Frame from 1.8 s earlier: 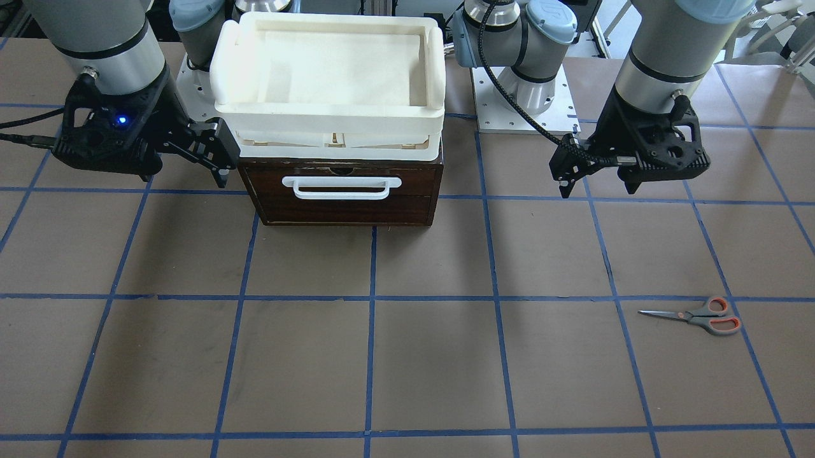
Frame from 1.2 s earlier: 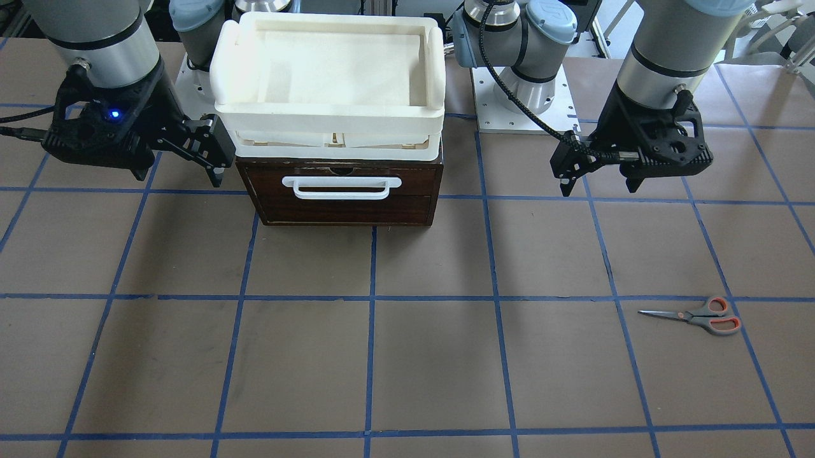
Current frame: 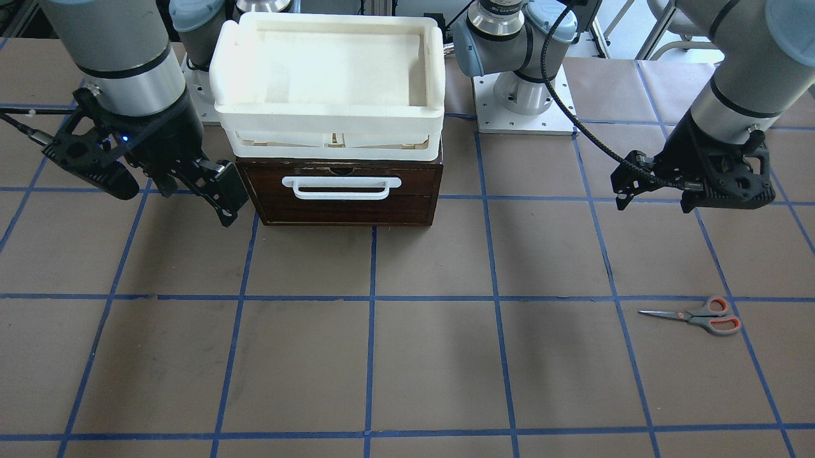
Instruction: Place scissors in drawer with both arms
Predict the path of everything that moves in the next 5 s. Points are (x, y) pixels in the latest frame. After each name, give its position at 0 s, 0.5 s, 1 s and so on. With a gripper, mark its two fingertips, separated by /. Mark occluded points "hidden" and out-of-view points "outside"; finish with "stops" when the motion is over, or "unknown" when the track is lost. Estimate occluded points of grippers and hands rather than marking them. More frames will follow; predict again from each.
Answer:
robot's left gripper: (679, 212)/(620, 207) (695, 232)/(639, 208) (700, 241)/(662, 198) (711, 271)/(685, 225) (717, 310)/(697, 265) (720, 327)/(706, 284) (707, 340)/(698, 299) (699, 339)/(688, 299) (696, 336)/(686, 298) (696, 331)/(688, 304) (697, 327)/(692, 311)
robot's right gripper: (235, 223)/(183, 194) (289, 239)/(252, 198) (319, 248)/(294, 202) (333, 246)/(316, 198) (344, 240)/(330, 191) (347, 241)/(337, 193) (346, 236)/(337, 187) stops

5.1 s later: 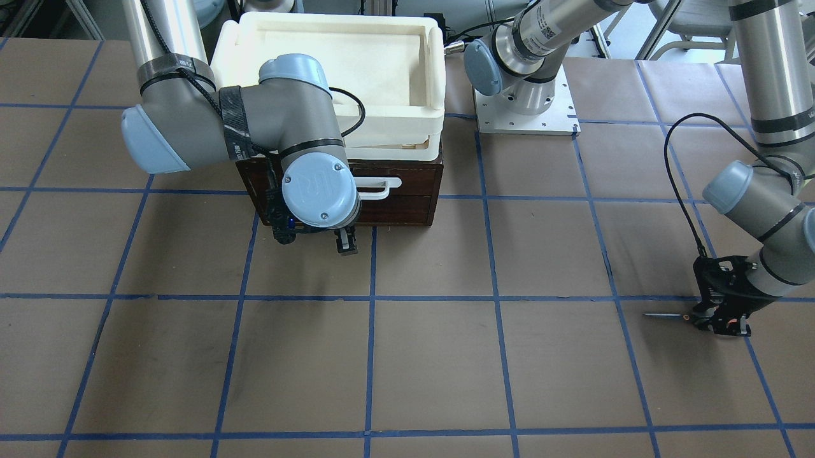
scissors with orange-grey handles: (702, 318) (708, 324) (713, 330) (719, 336) (669, 307) (622, 273) (587, 228) (566, 200) stops
wooden drawer with white handle: (341, 144) (341, 147) (341, 150) (341, 153) (341, 158) (341, 164) (341, 170) (341, 176) (341, 182) (340, 188) (339, 194)
robot's left gripper: (699, 328)/(694, 311) (714, 330)/(709, 315) (722, 335)/(716, 319) (727, 346)/(719, 328) (697, 332)/(687, 312) (621, 280)/(610, 260) (585, 223)/(576, 203) (570, 208)/(562, 188) (565, 210)/(558, 191) stops
robot's right gripper: (348, 233)/(340, 186) (348, 235)/(340, 189) (350, 246)/(341, 200) (351, 252)/(341, 205) (352, 259)/(341, 212) (354, 270)/(342, 223) (355, 279)/(344, 232) (354, 285)/(342, 238) (350, 292)/(338, 244) (351, 298)/(338, 250) (354, 307)/(340, 259)

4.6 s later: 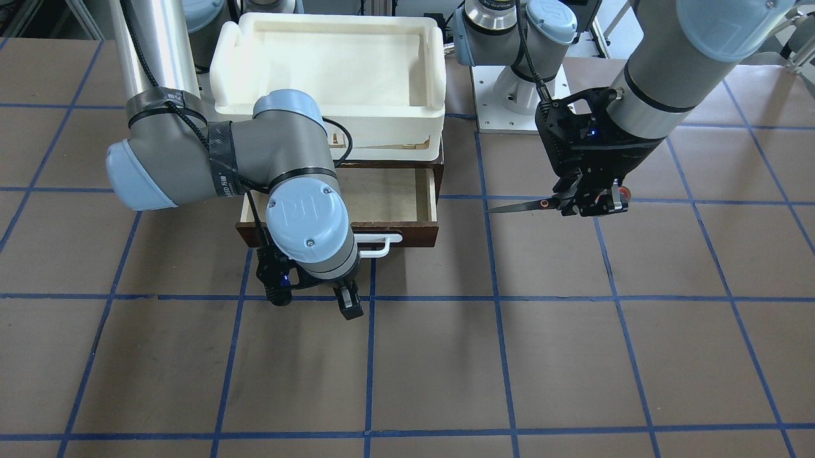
scissors with orange-grey handles: (567, 202) (567, 203) (567, 203) (567, 204) (567, 205) (567, 205) (567, 206) (559, 209) (548, 213) (537, 217) (491, 216)
wooden drawer with white handle: (340, 188) (339, 195) (338, 202) (337, 207) (337, 211) (337, 217) (336, 223) stops
robot's left gripper: (565, 212)/(558, 193) (565, 212)/(557, 192) (565, 214)/(557, 194) (565, 214)/(557, 195) (565, 215)/(557, 196) (565, 216)/(557, 196) (565, 216)/(557, 197) (564, 216)/(557, 197) (564, 217)/(556, 197) (534, 225)/(529, 206) (448, 238)/(447, 219)
robot's right gripper: (352, 299)/(338, 251) (354, 308)/(340, 260) (352, 316)/(337, 268) (349, 324)/(335, 275) (351, 329)/(335, 280) (352, 337)/(336, 288) (352, 344)/(336, 294) (348, 345)/(332, 295) (341, 324)/(321, 273) (288, 278)/(244, 239) (218, 231)/(152, 216)

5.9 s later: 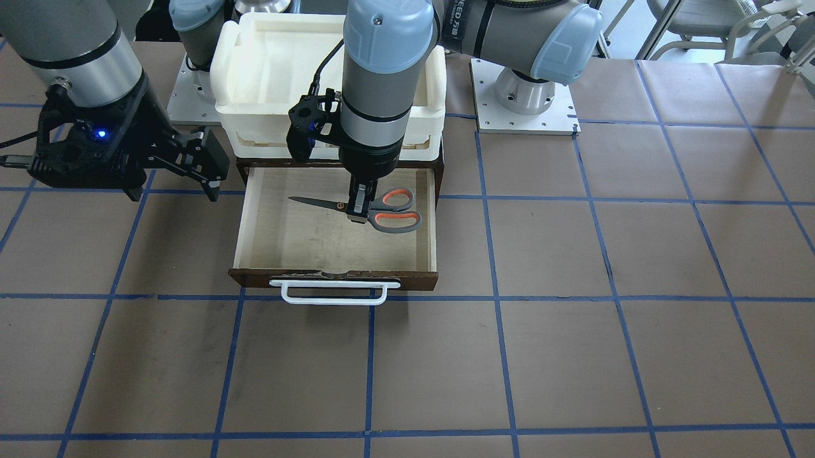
scissors with orange-grey handles: (365, 209) (359, 214) (352, 219) (347, 218) (348, 222) stops
robot's left gripper: (358, 219)/(361, 202) (353, 227)/(356, 209) (346, 229)/(350, 212) (341, 226)/(344, 210) (337, 223)/(340, 204) (327, 234)/(334, 199) (333, 237)/(340, 196) (403, 251)/(395, 207) (493, 237)/(452, 202) (566, 190)/(499, 173) (561, 182)/(492, 170)
robot's right gripper: (214, 196)/(143, 195) (218, 183)/(149, 182) (212, 190)/(142, 188) (209, 192)/(139, 190) (198, 193)/(128, 192) (197, 192)/(127, 192) (197, 191)/(127, 189) (202, 190)/(135, 184) (208, 184)/(142, 179) stops

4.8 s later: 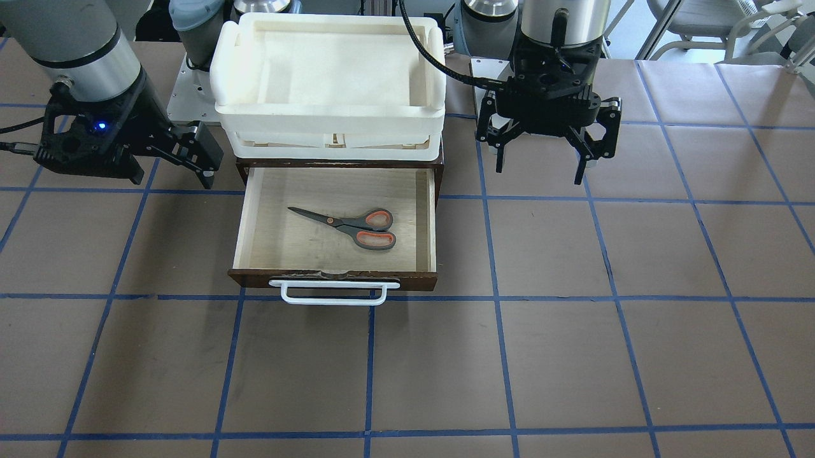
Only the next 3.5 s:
robot's left gripper: (571, 182)/(501, 171) (544, 180)/(479, 168) (540, 174)/(478, 165) (542, 172)/(479, 165) (554, 168)/(491, 164) (569, 169)/(504, 165) stops

